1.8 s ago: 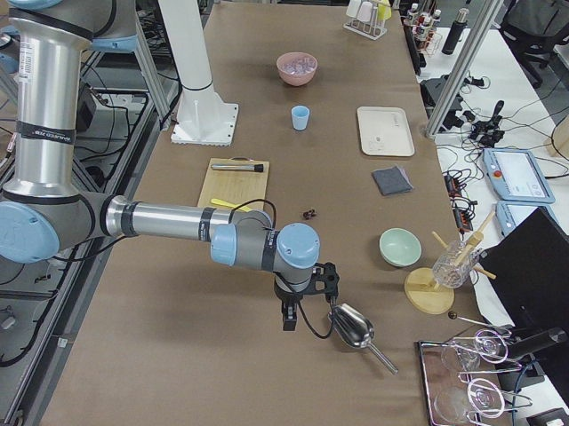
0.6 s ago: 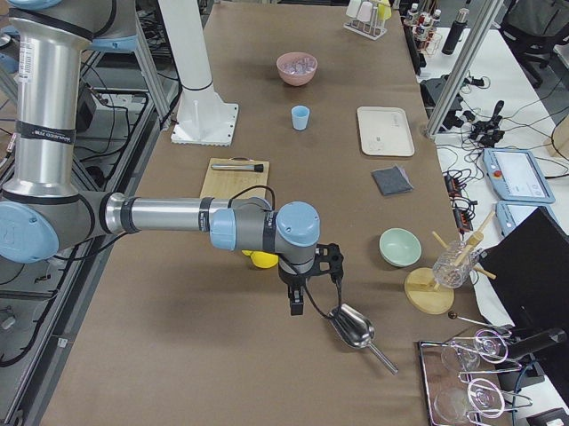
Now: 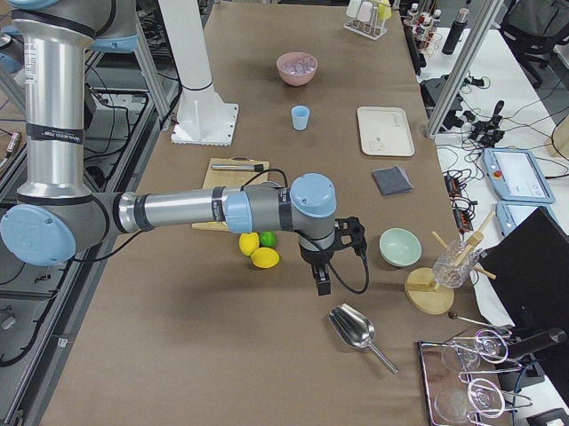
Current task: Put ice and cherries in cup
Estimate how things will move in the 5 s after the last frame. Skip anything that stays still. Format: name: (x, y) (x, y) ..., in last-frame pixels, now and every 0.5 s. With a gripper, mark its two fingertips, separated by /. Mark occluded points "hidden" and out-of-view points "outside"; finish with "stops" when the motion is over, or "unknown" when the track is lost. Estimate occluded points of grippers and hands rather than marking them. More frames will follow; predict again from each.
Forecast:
robot's left gripper: outside outside outside outside (324, 15)/(321, 18) (307, 40)/(305, 45) (298, 53)/(295, 61) (293, 60)/(289, 68) (294, 64)/(291, 70) (295, 67)/(293, 73) (296, 69)/(293, 75)
robot's right gripper: (316, 260)/(322, 291) (322, 258)/(328, 289) (314, 256)/(321, 288) (326, 228)/(329, 258) (328, 202)/(333, 229) stops

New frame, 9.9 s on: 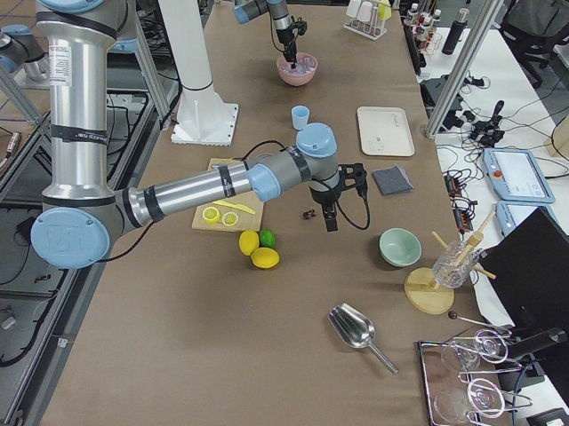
clear ice cube: (293, 66) (302, 79) (307, 91) (302, 100) (298, 107) hidden hidden hidden hidden hidden hidden
robot's left gripper: (295, 68)/(294, 71) (303, 79)/(302, 81) (308, 95)/(307, 96) (303, 104)/(303, 105) (298, 106)/(297, 108) (297, 98)/(296, 102) (296, 75)/(291, 82) (298, 57)/(292, 66) (293, 53)/(287, 63) (288, 59)/(284, 68) (286, 64)/(282, 73)

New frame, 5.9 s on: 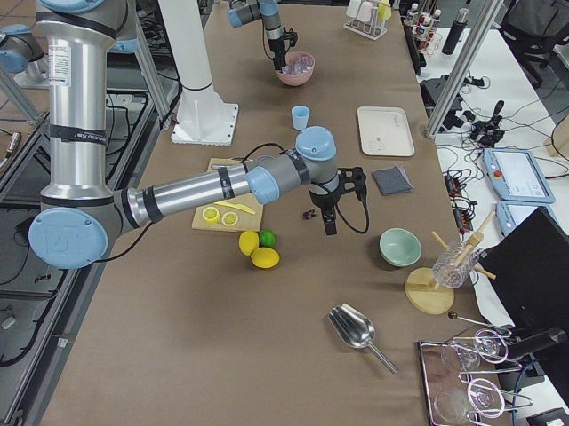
clear ice cube: (284, 69) (285, 70) (285, 70) (285, 70) (285, 69) (292, 76) (300, 85) (307, 94) hidden hidden hidden
robot's left gripper: (284, 69)/(281, 78) (284, 70)/(281, 78) (284, 73)/(283, 77) (285, 73)/(284, 76) (286, 72)/(285, 74) (291, 69)/(290, 72) (298, 75)/(298, 76) (308, 92)/(308, 93) (309, 99)/(309, 100) (303, 101)/(304, 103) (302, 97)/(302, 101)

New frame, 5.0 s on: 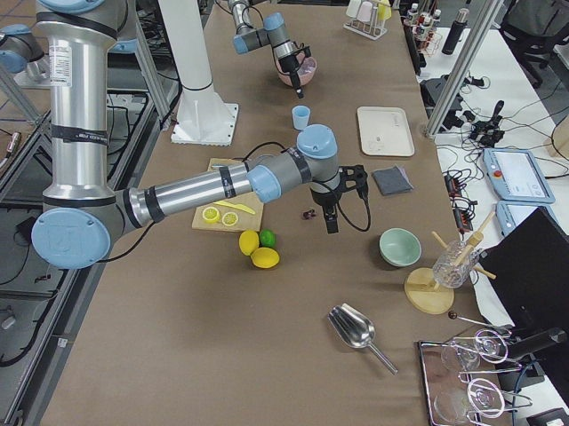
robot's left gripper: (302, 96)/(302, 100) (301, 76)/(297, 82) (314, 61)/(308, 67) (319, 61)/(311, 68) (319, 63)/(313, 70) (314, 67)/(308, 73) (311, 68)/(305, 74) stops

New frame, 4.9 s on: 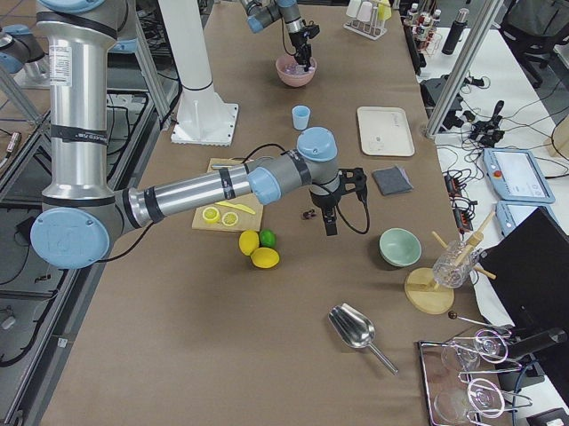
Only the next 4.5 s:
robot's left gripper: (309, 70)/(306, 74) (309, 71)/(307, 73) (307, 69)/(305, 71) (308, 86)/(307, 87) (306, 100)/(305, 101) (300, 106)/(299, 107) (297, 106)/(295, 108) (297, 93)/(293, 96) (305, 55)/(300, 60) (314, 5)/(307, 12)

